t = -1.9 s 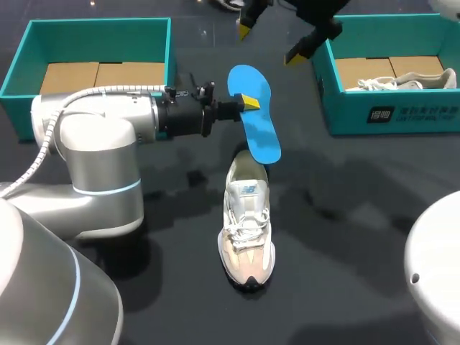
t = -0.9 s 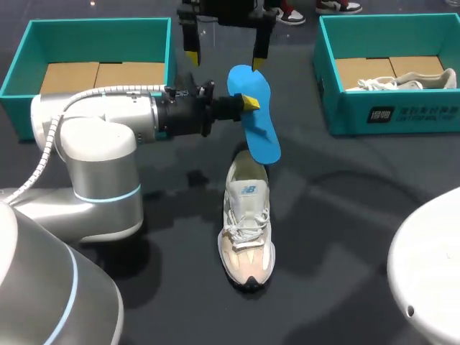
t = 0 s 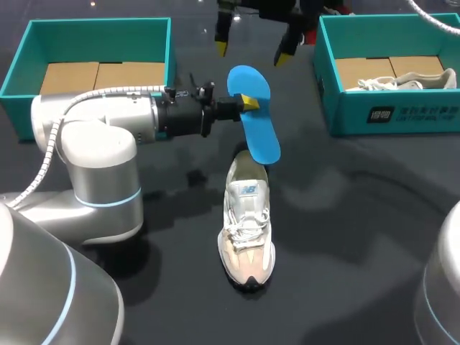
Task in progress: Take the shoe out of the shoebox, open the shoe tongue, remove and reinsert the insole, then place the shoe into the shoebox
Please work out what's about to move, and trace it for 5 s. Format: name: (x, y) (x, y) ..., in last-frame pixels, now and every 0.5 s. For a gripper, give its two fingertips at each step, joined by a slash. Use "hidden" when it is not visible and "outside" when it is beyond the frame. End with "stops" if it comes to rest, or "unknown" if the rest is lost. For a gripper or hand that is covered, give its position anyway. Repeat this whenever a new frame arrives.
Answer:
blue and black insole: (254, 113) (254, 113) (254, 113) (254, 113) (254, 110) (248, 94) (238, 76) (225, 64) (217, 65) (221, 78) (222, 91)
robot's left gripper: (257, 107)/(258, 105) (257, 106)/(258, 105) (257, 106)/(258, 105) (257, 106)/(258, 105) (257, 106)/(257, 105) (251, 90)/(252, 89) (239, 80)/(239, 80) (226, 77)/(226, 78) (226, 87)/(226, 89) (224, 91)/(224, 93) (221, 98)/(221, 101)
robot's right gripper: (223, 56)/(271, 65) (240, 65)/(282, 79) (258, 71)/(290, 94) (275, 83)/(294, 111) (284, 85)/(287, 117) (284, 87)/(285, 119) stops

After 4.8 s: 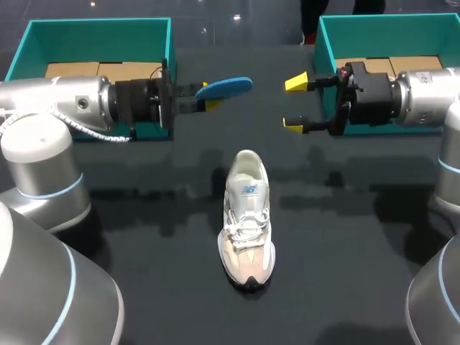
blue and black insole: (224, 88) (221, 95) (227, 111) (232, 116) (240, 113) (246, 111) (251, 109) (253, 110) (255, 110) (261, 110) (266, 109)
robot's left gripper: (224, 95)/(224, 98) (220, 94)/(220, 97) (229, 105)/(229, 107) (230, 108)/(230, 110) (238, 103)/(238, 105) (247, 103)/(247, 104) (248, 100)/(248, 102) (248, 101)/(248, 102) (235, 99)/(234, 114) (221, 90)/(214, 127) (217, 94)/(209, 137)
robot's right gripper: (285, 88)/(283, 121) (285, 88)/(283, 120) (285, 89)/(283, 121) (282, 90)/(280, 122) (273, 94)/(271, 125) (250, 100)/(252, 126) (243, 109)/(244, 120) (243, 115)/(244, 116) (247, 116)/(247, 118) (253, 118)/(253, 119) (262, 115)/(262, 116)

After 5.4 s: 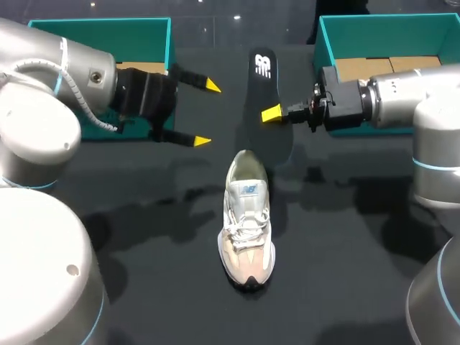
blue and black insole: (268, 111) (262, 111) (256, 110) (251, 102) (250, 100) (251, 103) (250, 106) (250, 106) (249, 111) (247, 118) (245, 125)
robot's left gripper: (217, 96)/(208, 138) (204, 110)/(197, 148) (208, 135)/(202, 169) (215, 144)/(208, 178) (214, 155)/(208, 189) (212, 160)/(206, 194) (218, 165)/(213, 199) (219, 164)/(215, 198) (223, 163)/(220, 196) stops
robot's right gripper: (262, 119)/(262, 120) (256, 120)/(256, 121) (250, 121)/(250, 122) (244, 120)/(244, 120) (245, 117)/(245, 117) (245, 118)/(245, 117) (244, 123)/(244, 122) (243, 124)/(243, 123) (245, 126)/(245, 126) (243, 131)/(243, 130) (240, 140)/(240, 139)

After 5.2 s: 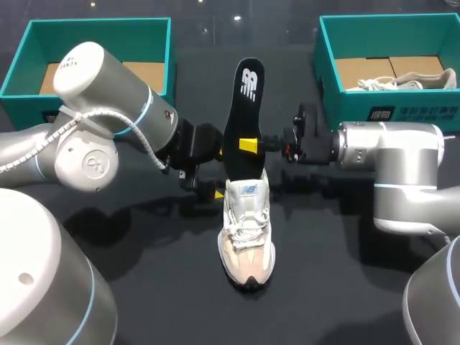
blue and black insole: (244, 128) (243, 142) (242, 157) (241, 167) (240, 167) (242, 167) (244, 168) (245, 177) (246, 190) (246, 190) (246, 198)
robot's right gripper: (239, 144)/(239, 143) (240, 158)/(240, 157) (239, 170)/(239, 169) (237, 186)/(238, 185) (236, 184)/(236, 182) (235, 174)/(235, 171) (238, 161)/(237, 159) (239, 172)/(239, 171) (238, 188)/(238, 187) (235, 173)/(235, 169) (237, 165)/(237, 165)

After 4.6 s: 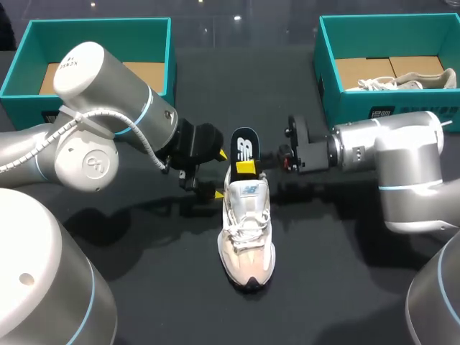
blue and black insole: (246, 190) (246, 200) (246, 206) (246, 206) (246, 212) (247, 220) stops
robot's left gripper: (223, 163)/(220, 196) (223, 163)/(220, 196) (223, 163)/(220, 196) (223, 163)/(220, 196) (223, 163)/(220, 196) (223, 163)/(220, 196) (223, 163)/(220, 196) (223, 163)/(220, 196) (223, 163)/(220, 196) (219, 159)/(215, 193) (207, 153)/(196, 186)
robot's right gripper: (236, 169)/(236, 165) (237, 170)/(237, 170) (234, 185)/(234, 185) (236, 169)/(236, 166) (238, 175)/(238, 174) (234, 185)/(234, 184) (232, 171)/(233, 169) (232, 187)/(233, 187) (228, 177)/(231, 173) (236, 165)/(240, 161) (257, 151)/(262, 148)

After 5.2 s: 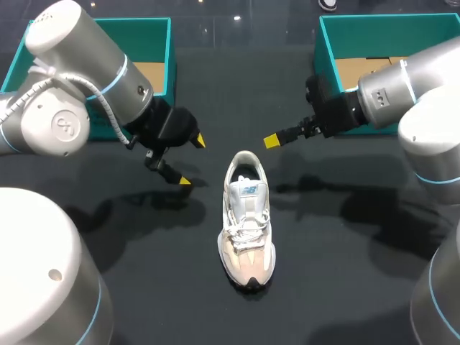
robot's left gripper: (199, 150)/(187, 183) (180, 135)/(166, 167) (166, 124)/(148, 156) (148, 111)/(123, 139) (144, 106)/(118, 134) stops
robot's right gripper: (265, 145)/(271, 143) (284, 131)/(285, 131) (286, 132)/(286, 132) (258, 143)/(258, 143) (247, 145)/(247, 145) (238, 159)/(238, 159) (237, 178)/(237, 178) (237, 182)/(237, 182) (244, 188)/(245, 188) (246, 184)/(246, 184) (245, 198)/(245, 198)

